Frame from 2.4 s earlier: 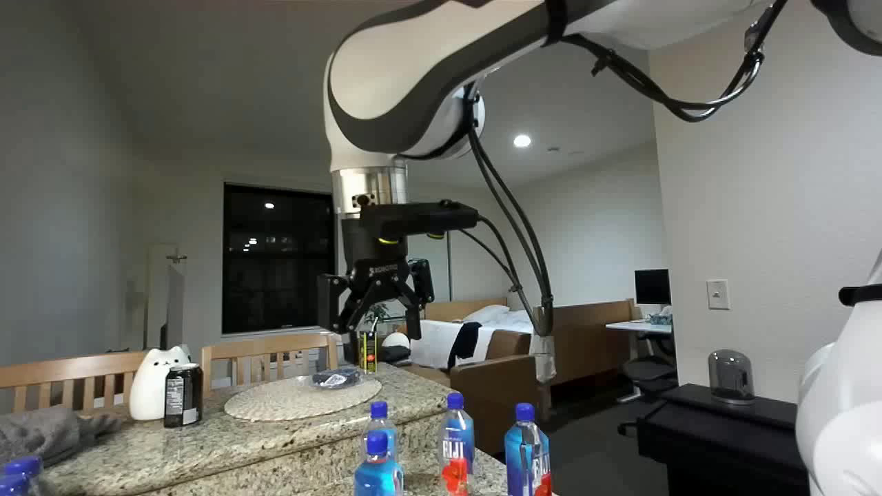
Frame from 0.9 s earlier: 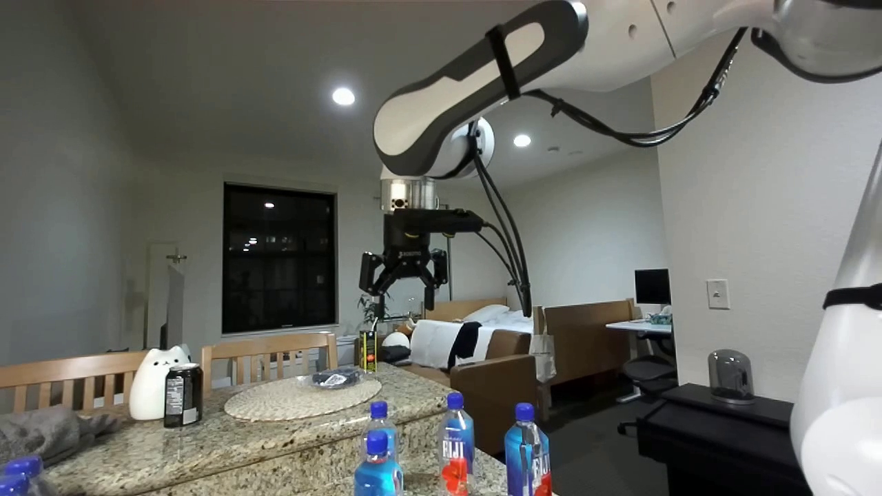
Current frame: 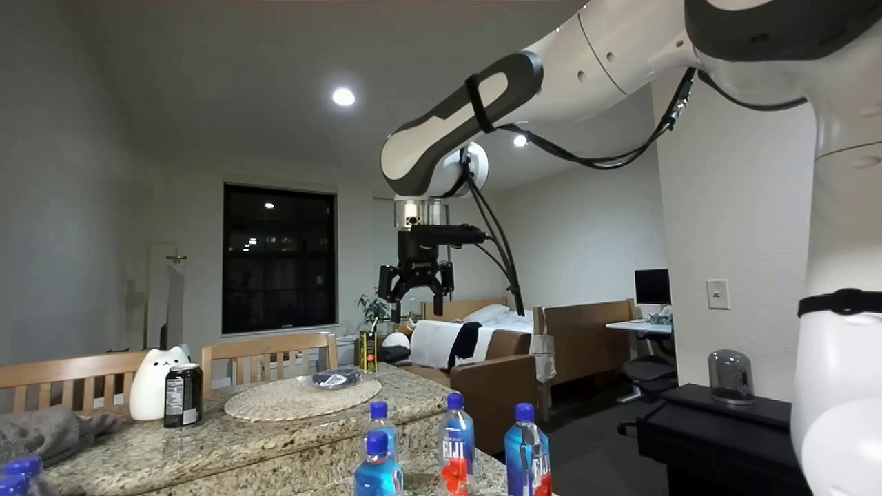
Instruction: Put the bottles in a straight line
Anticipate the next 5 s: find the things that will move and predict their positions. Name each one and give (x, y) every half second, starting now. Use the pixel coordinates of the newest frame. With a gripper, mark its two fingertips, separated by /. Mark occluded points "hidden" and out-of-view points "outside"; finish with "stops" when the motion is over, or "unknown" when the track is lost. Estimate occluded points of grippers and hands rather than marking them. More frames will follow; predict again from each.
Fiji water bottle with blue cap: (456, 446) (456, 446) (456, 446) (456, 446) (456, 446) (456, 446) (456, 446) (454, 442) (446, 429) (443, 430) (442, 436)
gripper: (437, 316)/(398, 323) (446, 322)/(404, 326) (450, 339)/(406, 339) (468, 348)/(426, 344) (472, 366)/(430, 362) (478, 385)/(436, 384) (479, 402)/(442, 402) (468, 410)/(451, 410) (454, 392)/(438, 392) (448, 381)/(431, 384) (449, 380)/(434, 384)

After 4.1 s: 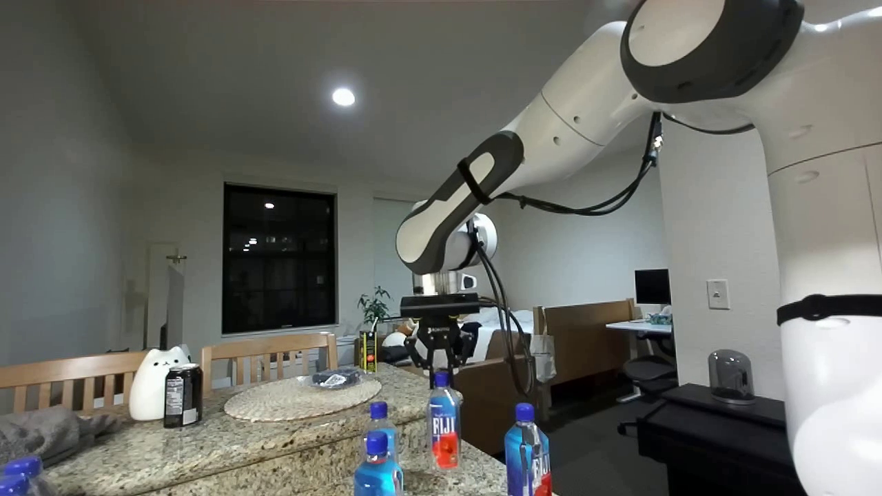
Fiji water bottle with blue cap: (444, 426) (443, 431) (442, 437) (442, 444) (454, 458) (469, 464) (482, 468) (484, 469) (485, 470) (489, 471) (493, 471)
gripper: (451, 388)/(435, 388) (448, 380)/(433, 383) (449, 381)/(434, 384) (449, 401)/(433, 404) (462, 415)/(445, 420) (476, 422)/(460, 428) (488, 426)/(473, 432) (489, 426)/(475, 432) (490, 427)/(475, 433) (494, 429)/(480, 436) (498, 428)/(483, 434)

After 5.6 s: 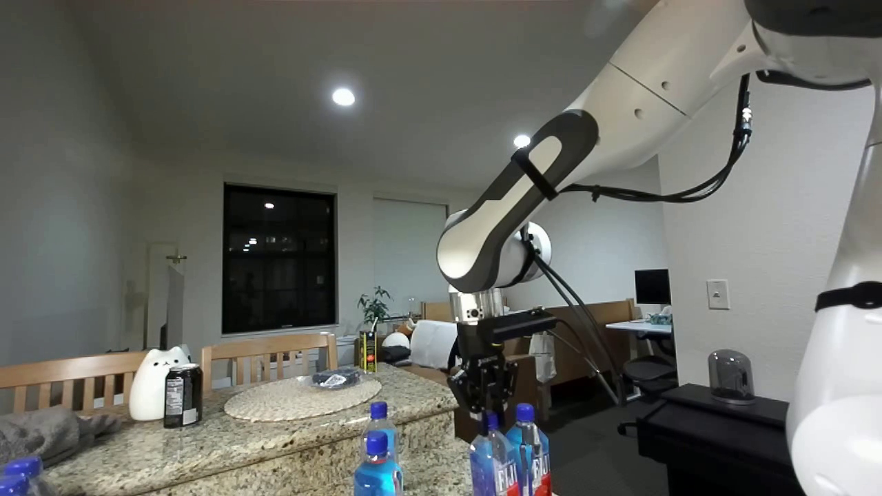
gripper: (499, 428)/(485, 435) (503, 430)/(489, 436) (506, 430)/(491, 436) (517, 430)/(493, 441) (520, 423)/(478, 439) (483, 392)/(440, 399) (441, 387)/(396, 391) (423, 401)/(376, 401) (408, 413)/(359, 414) (404, 415)/(358, 419) (399, 423)/(375, 426)

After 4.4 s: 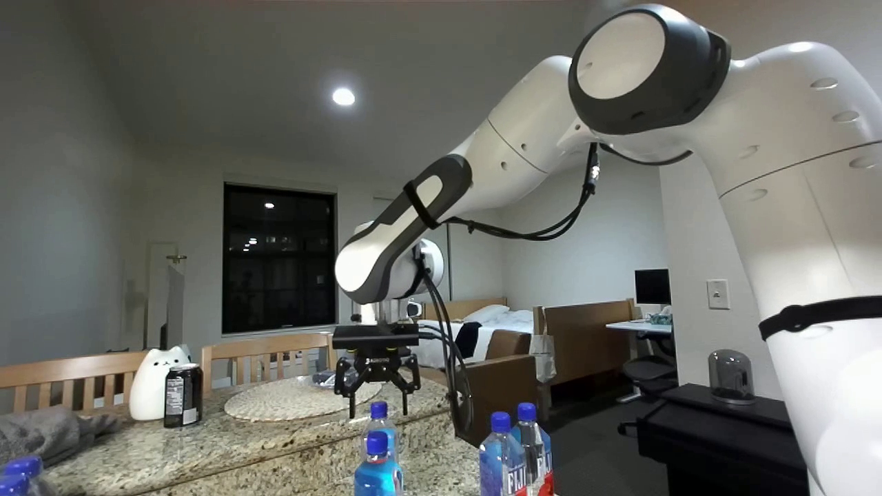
gripper: (403, 414)/(355, 417) (401, 422)/(372, 426) (391, 424)/(387, 425) (395, 416)/(379, 419) (412, 397)/(375, 405) (417, 399)/(383, 405) (405, 407)/(390, 410) (411, 406)/(384, 412) (421, 407)/(377, 418) (412, 416)/(384, 423) (398, 418)/(393, 419)

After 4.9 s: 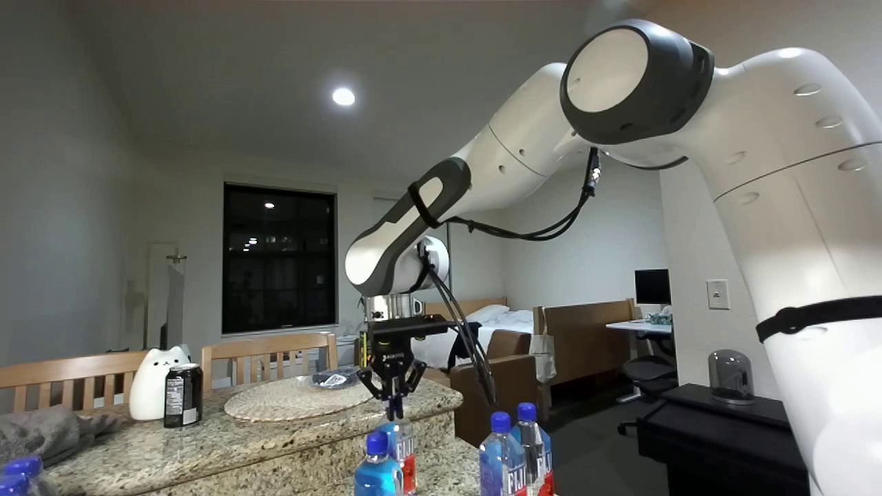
Fiji water bottle with blue cap: (397, 449) (397, 448) (398, 447) (398, 446) (398, 446) (397, 445) (397, 436) (398, 428) (406, 422) (413, 431) (428, 449)
gripper: (399, 418)/(391, 420) (404, 414)/(388, 418) (417, 397)/(385, 407) (418, 396)/(386, 409) (405, 406)/(387, 415) (401, 407)/(390, 412) (402, 398)/(390, 402) (407, 385)/(391, 388) (415, 370)/(397, 372) (419, 377)/(401, 380) (436, 397)/(419, 400)

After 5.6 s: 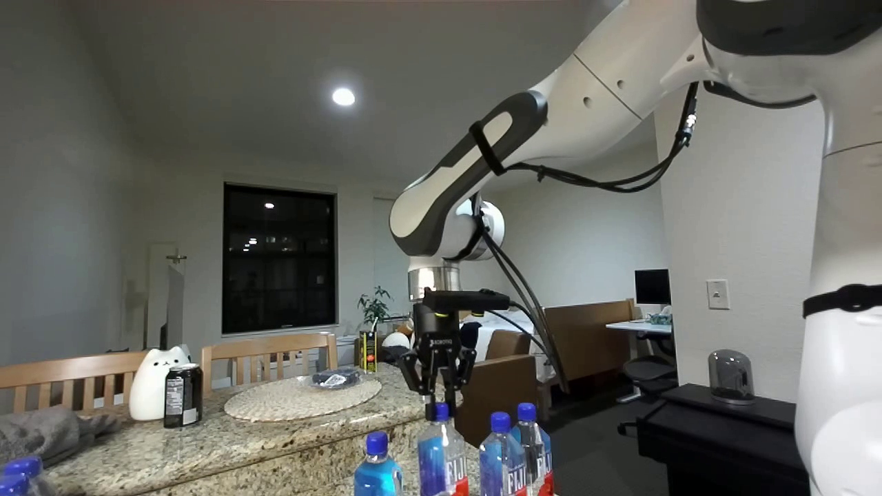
Fiji water bottle with blue cap: (442, 466) (450, 471) (457, 476) (463, 479) stops
gripper: (450, 417)/(433, 421) (460, 429)/(443, 433) (472, 431)/(456, 437) (469, 434)/(452, 440) (472, 435)/(453, 442) (483, 428)/(443, 442) (456, 400)/(411, 411) (419, 385)/(372, 390) (402, 395)/(351, 400) (387, 435)/(325, 443) (394, 437)/(333, 446)

